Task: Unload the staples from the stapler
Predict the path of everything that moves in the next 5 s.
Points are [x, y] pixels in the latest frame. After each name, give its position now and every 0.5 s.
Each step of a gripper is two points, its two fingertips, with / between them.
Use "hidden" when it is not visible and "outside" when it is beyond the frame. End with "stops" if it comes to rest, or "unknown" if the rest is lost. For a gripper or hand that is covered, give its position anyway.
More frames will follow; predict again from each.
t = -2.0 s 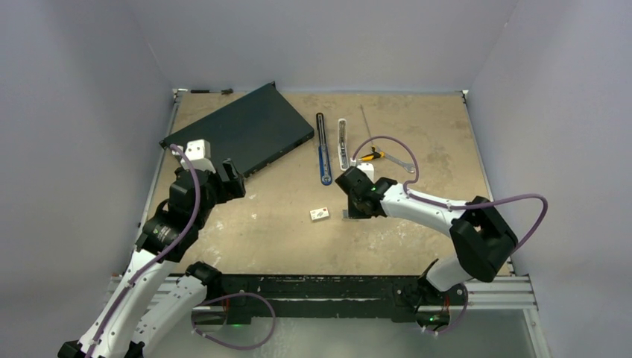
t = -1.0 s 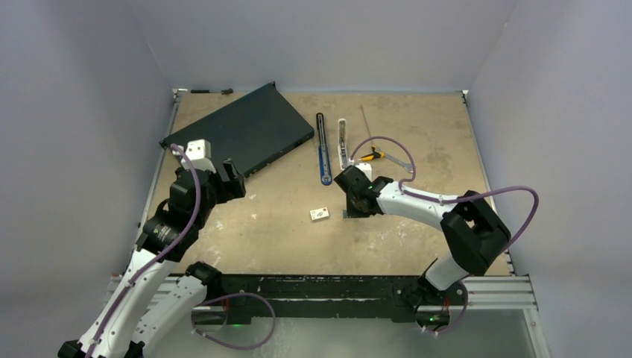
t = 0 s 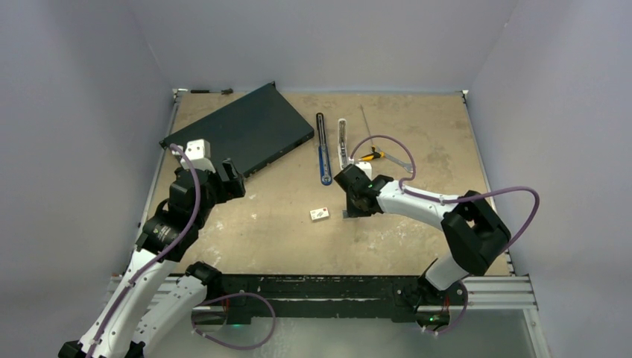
robot's left gripper: [213, 180]/[242, 175] [213, 180]/[242, 175] [213, 180]/[242, 175] [213, 180]/[242, 175] [213, 180]/[242, 175] [213, 180]/[242, 175] [213, 180]/[242, 175] [219, 180]/[246, 176] [290, 205]/[310, 207] stops
robot's right gripper: [353, 213]/[358, 213] [355, 210]/[358, 210] [357, 214]/[357, 213] [356, 215]/[357, 215] [356, 217]/[357, 217] [356, 218]/[358, 218] [355, 215]/[357, 214] [354, 207]/[362, 206] [361, 199]/[369, 200] [359, 205]/[365, 205] [359, 210]/[362, 209]

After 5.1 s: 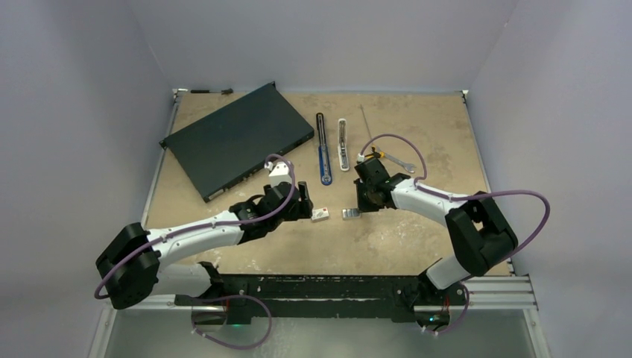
small tray of staples: [351, 213] [350, 211] [347, 210] [340, 210] [335, 211] [333, 213] stops
robot's left gripper: [290, 205]/[311, 204] [294, 207]/[314, 205] [299, 214]/[315, 212] [305, 214]/[317, 213] [308, 215]/[318, 214] stops
robot's right gripper: [359, 210]/[362, 209] [359, 208]/[359, 208] [356, 204]/[356, 204] [346, 205]/[346, 205] [343, 207]/[343, 207] [341, 209]/[341, 209] [341, 210]/[341, 210] [342, 211]/[342, 211] [342, 212]/[342, 212] [340, 206]/[340, 206] [339, 207]/[339, 207]

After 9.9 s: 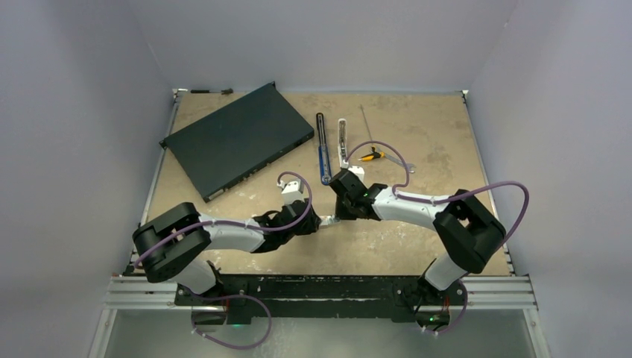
robot's left gripper: [313, 221]/[320, 220] [312, 221]/[319, 220] [311, 221]/[318, 220] [305, 222]/[315, 221] [291, 224]/[296, 224] [299, 222]/[303, 222] [310, 222]/[314, 222] stops

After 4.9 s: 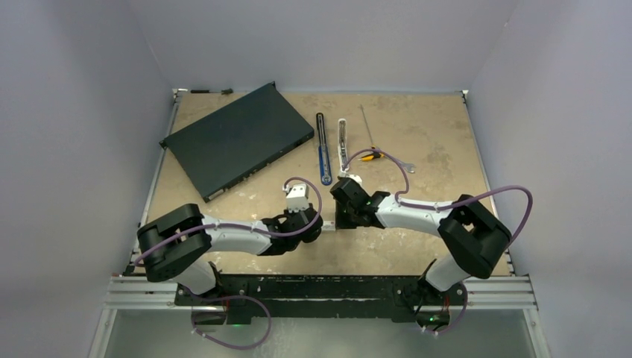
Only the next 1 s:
robot's left gripper: [311, 225]/[316, 225] [310, 226]/[316, 226] [280, 226]/[292, 225]
robot's right gripper: [335, 225]/[336, 225] [338, 226]/[339, 226] [351, 219]/[364, 221]

